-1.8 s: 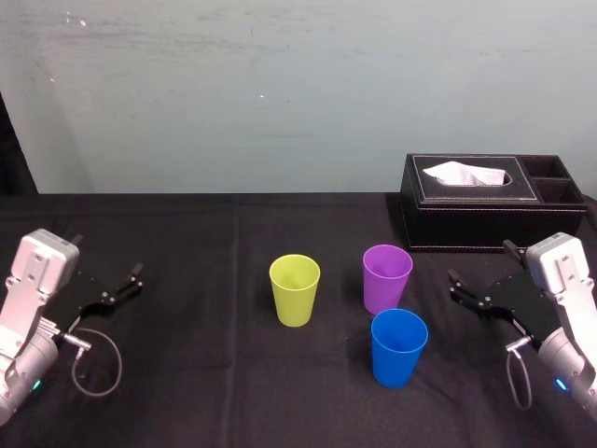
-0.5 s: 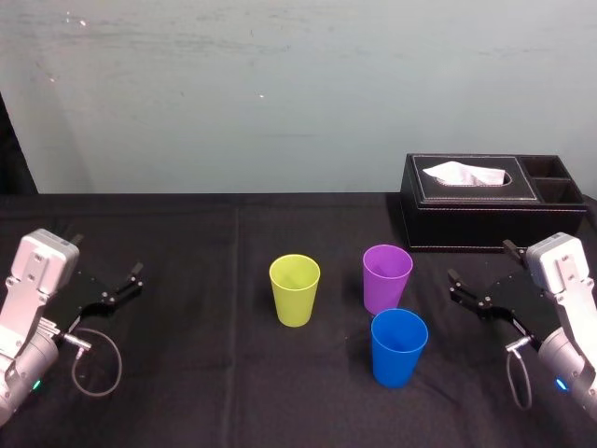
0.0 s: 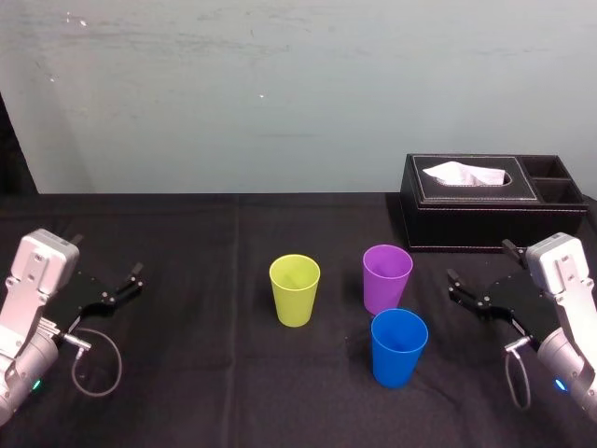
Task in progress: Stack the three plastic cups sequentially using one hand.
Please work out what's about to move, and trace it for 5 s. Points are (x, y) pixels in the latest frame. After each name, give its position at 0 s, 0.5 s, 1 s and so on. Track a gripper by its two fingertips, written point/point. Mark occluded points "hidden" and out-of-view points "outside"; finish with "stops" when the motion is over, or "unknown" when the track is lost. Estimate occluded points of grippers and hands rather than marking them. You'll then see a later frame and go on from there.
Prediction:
robot's right gripper: (452, 269)/(503, 244) (453, 271)/(505, 248) (446, 331)/(496, 307) (420, 376)/(467, 350) (390, 383)/(435, 358) (374, 382)/(418, 353) (373, 378)/(419, 351) (372, 376)/(419, 350) (369, 369)/(416, 345) (368, 364)/(416, 341) (371, 363)/(412, 343)

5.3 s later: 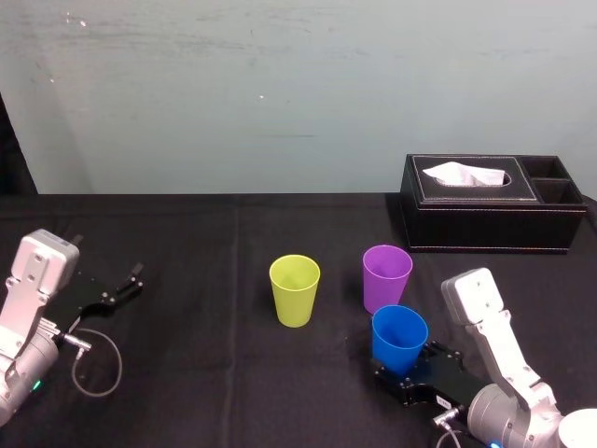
blue plastic cup: (398, 343) (379, 305) (360, 268) (318, 221) (301, 222) (297, 226) (293, 231) (291, 236) (292, 240) (293, 243) (293, 267)
robot's right gripper: (375, 361)/(407, 345) (372, 349)/(404, 331) (341, 296)/(373, 278) (301, 245)/(333, 225) (278, 244)/(309, 225) (277, 248)/(308, 229) (274, 253)/(304, 234) (272, 259)/(302, 240) (273, 263)/(303, 245) (274, 267)/(304, 249) (271, 269)/(308, 246)

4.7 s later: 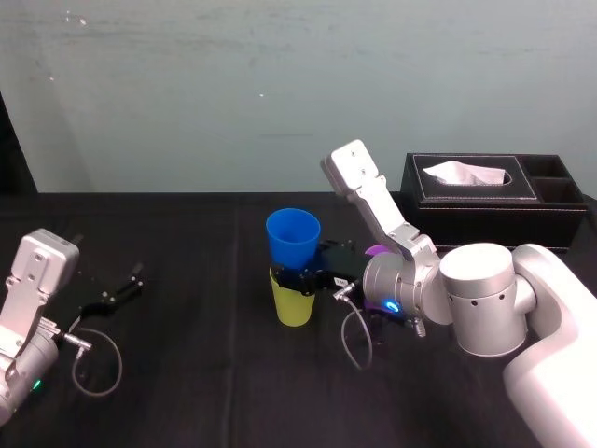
blue plastic cup: (293, 245) (294, 282) stops
robot's right gripper: (275, 267)/(304, 248) (268, 271)/(311, 244) (268, 270)/(311, 243) (288, 253)/(335, 226) (346, 305)/(394, 280) (372, 331)/(421, 308) (371, 321)/(420, 300) (366, 310)/(415, 292) (362, 300)/(410, 284) (358, 298)/(406, 280) (359, 294)/(407, 278)

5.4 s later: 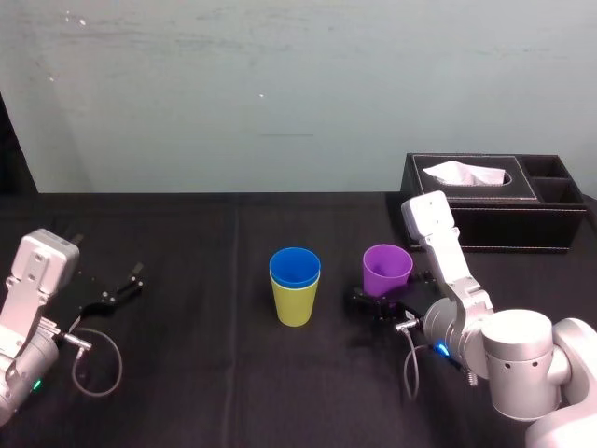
purple plastic cup: (386, 279) (386, 279) (385, 275) (384, 265) (382, 254) (367, 237) (334, 215) (314, 220) (293, 226) (291, 232) (291, 236)
robot's right gripper: (357, 291)/(405, 276) (358, 290)/(406, 275) (358, 290)/(406, 274) (365, 287)/(399, 277) (362, 280)/(396, 267) (347, 247)/(382, 231) (308, 232)/(341, 214) (281, 234)/(313, 215) (270, 244)/(302, 224) (269, 251)/(300, 231) (269, 255)/(300, 235)

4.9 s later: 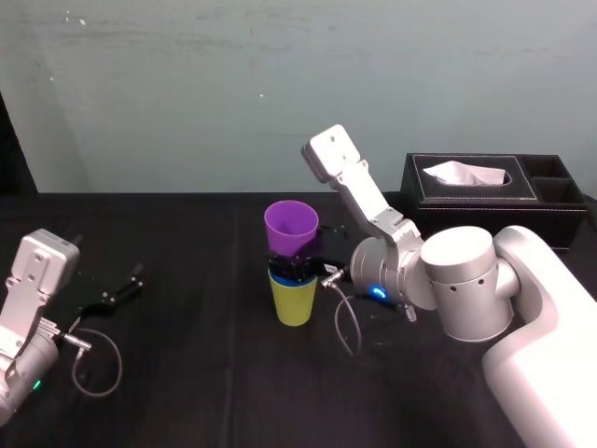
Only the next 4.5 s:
purple plastic cup: (291, 236) (292, 252) (294, 275) stops
robot's right gripper: (269, 254)/(300, 234) (269, 255)/(301, 234) (264, 259)/(308, 230) (264, 258)/(308, 229) (279, 236)/(326, 210) (322, 223)/(375, 202) (348, 244)/(401, 227) (358, 247)/(411, 234) stops

